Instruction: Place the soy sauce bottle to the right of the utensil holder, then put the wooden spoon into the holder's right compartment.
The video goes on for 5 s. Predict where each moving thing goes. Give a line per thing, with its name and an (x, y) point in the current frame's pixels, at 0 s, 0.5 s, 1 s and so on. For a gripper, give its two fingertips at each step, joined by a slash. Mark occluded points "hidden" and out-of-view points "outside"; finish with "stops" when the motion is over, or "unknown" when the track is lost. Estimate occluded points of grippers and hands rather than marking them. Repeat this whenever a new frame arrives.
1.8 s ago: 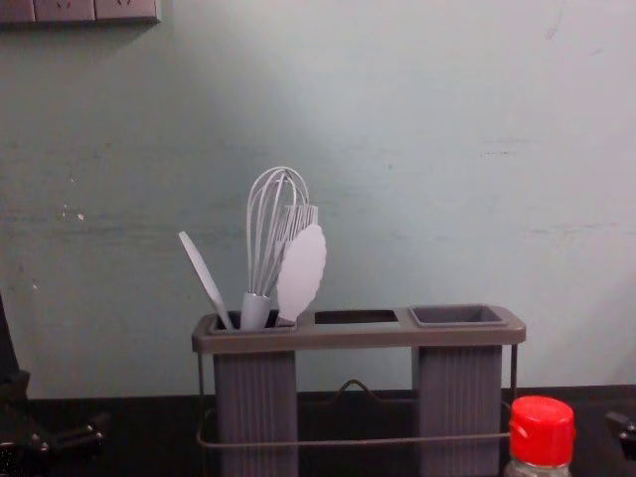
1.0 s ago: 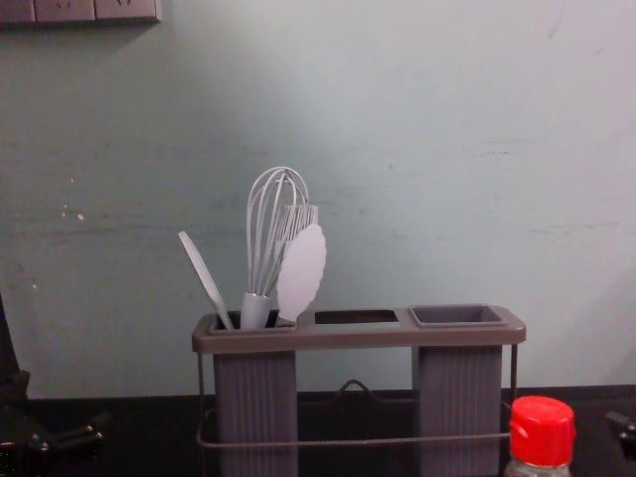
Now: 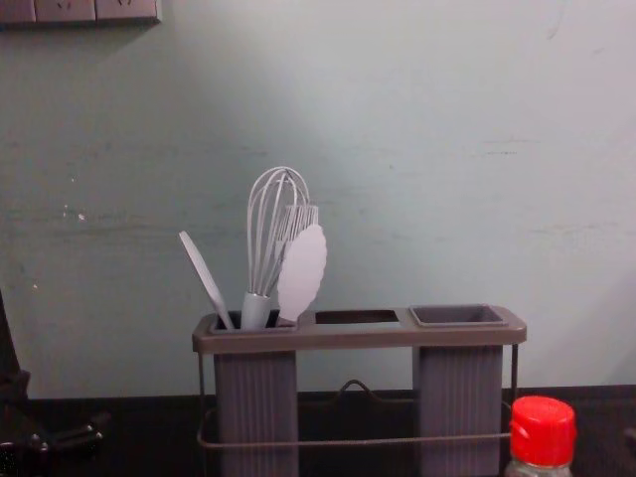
soy sauce bottle with red cap: (541, 442) (541, 442) (541, 442) (541, 442) (541, 442) (542, 442) (573, 433) (609, 422) (622, 415) (613, 410) (604, 405)
right gripper: outside outside outside (523, 460)/(610, 413) (491, 447)/(573, 401) (479, 433)/(537, 397) (519, 404)/(559, 379) (564, 370)/(600, 351) (591, 349)/(627, 332) (581, 335)/(616, 321) (570, 322)/(604, 310)

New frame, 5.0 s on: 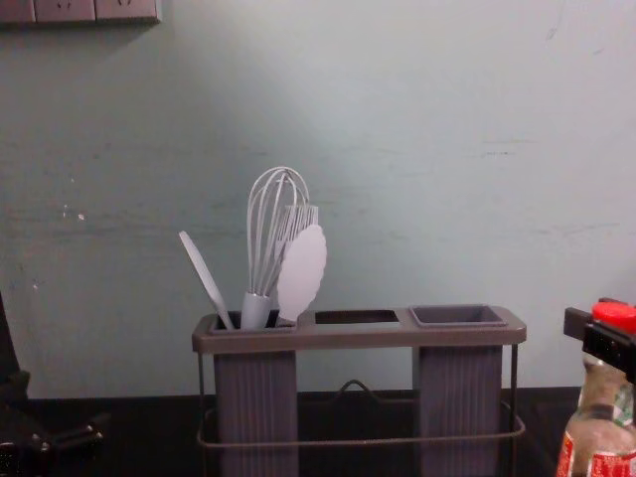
soy sauce bottle with red cap: (604, 405) (581, 401) (570, 404) (563, 405) stops
right gripper: (570, 322)/(604, 310) (552, 316)/(583, 306) (541, 318)/(580, 309) (537, 306)/(589, 297) (544, 275)/(615, 263) (488, 360)/(573, 333) (446, 434)/(541, 401) (458, 470)/(550, 464) (462, 474)/(552, 475) (460, 475)/(548, 475) outside

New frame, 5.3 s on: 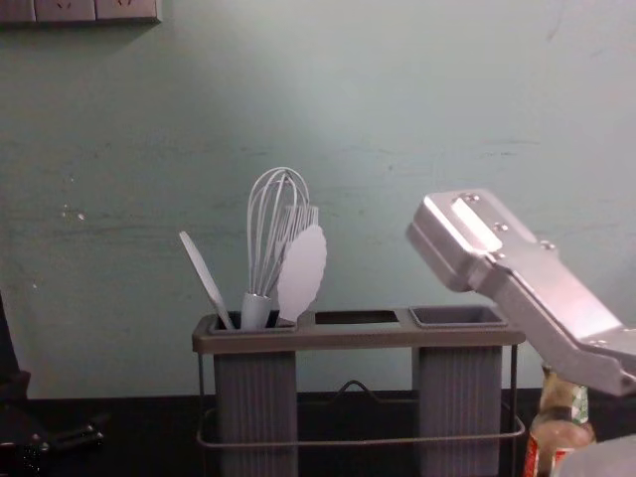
wooden spoon: hidden hidden hidden hidden hidden hidden hidden hidden (515, 368) (548, 338) (563, 330)
right gripper: outside outside outside outside outside outside outside outside (425, 350)/(527, 291) (453, 299)/(558, 238) (471, 290)/(580, 225)

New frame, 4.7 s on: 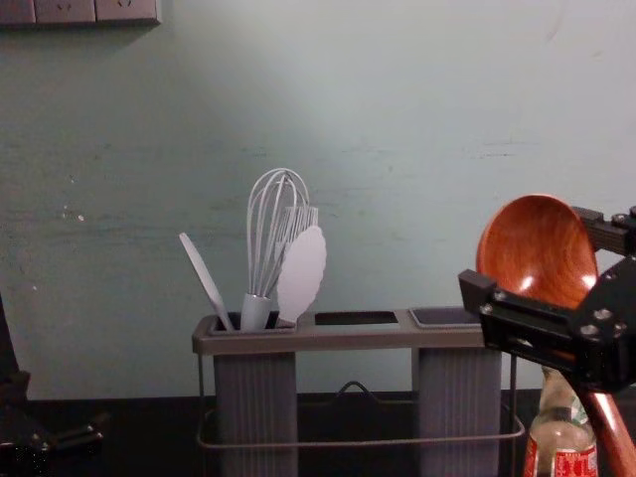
wooden spoon: (561, 328) (564, 332) (545, 300) (513, 260) (454, 194) (424, 152) (416, 175) (430, 229) (440, 272) (439, 285) (484, 302)
right gripper: (469, 287)/(577, 222) (472, 292)/(582, 227) (448, 239)/(553, 179) (418, 183)/(516, 129) (375, 126)/(461, 78) (355, 90)/(433, 47) (354, 110)/(431, 72) (372, 163)/(452, 129) (387, 208)/(465, 175) (386, 212)/(466, 179) (395, 151)/(487, 119)

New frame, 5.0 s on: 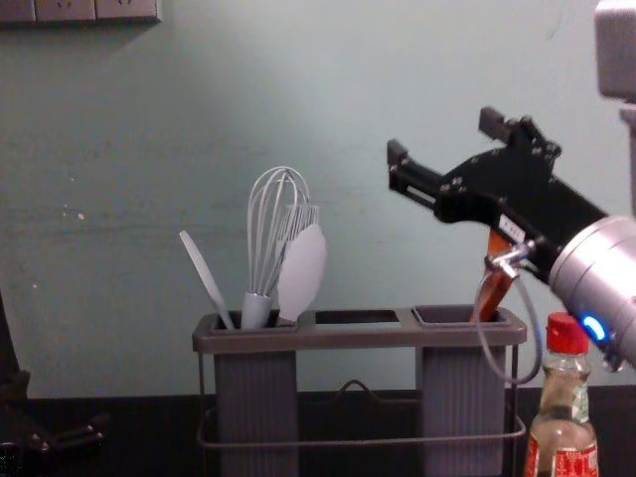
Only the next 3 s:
right gripper: (395, 151)/(487, 119) (483, 141)/(570, 111) (562, 155)/(634, 126) (600, 267)/(634, 234) (623, 348)/(634, 311) (622, 375)/(634, 337) (622, 374)/(634, 336)

